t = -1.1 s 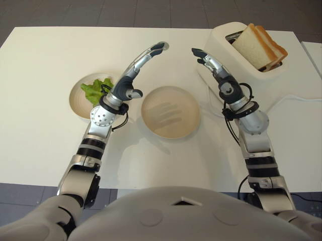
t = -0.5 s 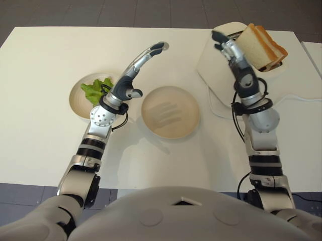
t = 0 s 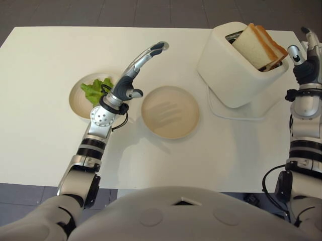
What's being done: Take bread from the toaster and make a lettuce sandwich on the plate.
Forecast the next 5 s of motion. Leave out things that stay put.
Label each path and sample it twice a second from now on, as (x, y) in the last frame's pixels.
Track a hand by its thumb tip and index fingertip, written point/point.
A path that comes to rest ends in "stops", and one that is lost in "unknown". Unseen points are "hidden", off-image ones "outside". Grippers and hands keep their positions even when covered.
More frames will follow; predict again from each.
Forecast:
white bread slice: (263, 49) (267, 44) (294, 27) (185, 90) (172, 107) (168, 114) stops
white bread slice: (255, 49) (254, 49) (255, 48) (255, 48) (255, 48) (255, 48) (258, 44) (267, 34) (258, 30) (186, 82) (164, 112)
green lettuce leaf: (99, 94) (99, 94) (99, 94) (101, 93) (116, 86) (142, 97) (162, 111) stops
left robot hand: (142, 94)/(164, 45) (142, 94)/(164, 45) (126, 79)/(120, 55) (105, 100)/(97, 83) (115, 91)/(117, 66) (141, 103)/(147, 76) (162, 118)/(169, 92) (159, 119)/(168, 91) (140, 108)/(157, 74) (78, 85)/(127, 36) (123, 136)/(167, 106)
right robot hand: (291, 48)/(303, 29) (277, 51)/(280, 38) (306, 40)/(312, 27) (199, 75)/(202, 67) (202, 85)/(191, 67) (243, 65)/(226, 44) (282, 40)/(271, 22) (279, 38)/(282, 27) (269, 33)/(277, 25) (199, 79)/(198, 65) (170, 102)/(167, 92)

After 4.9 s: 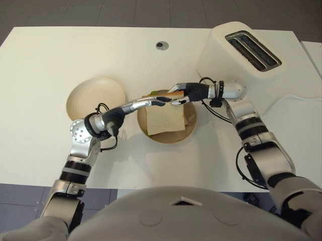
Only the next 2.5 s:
white bread slice: (168, 114) (164, 107) (166, 102) (164, 100) (162, 96) (162, 96)
white bread slice: (165, 113) (158, 106) (164, 100) (158, 99) (158, 94) (158, 94)
green lettuce leaf: (162, 111) (159, 104) (163, 98) (158, 96) (157, 93) (157, 92)
round tan plate: (168, 117) (166, 111) (169, 106) (167, 104) (165, 100) (165, 99)
left robot hand: (116, 136)/(165, 104) (152, 136)/(176, 111) (160, 138)/(180, 111) (160, 133)/(176, 108) (164, 132)/(168, 129) (157, 147)/(164, 143)
right robot hand: (172, 103)/(168, 93) (165, 97)/(164, 89) (182, 89)/(173, 83) (206, 50)/(180, 38) (183, 113)/(178, 110) (179, 150)/(170, 146)

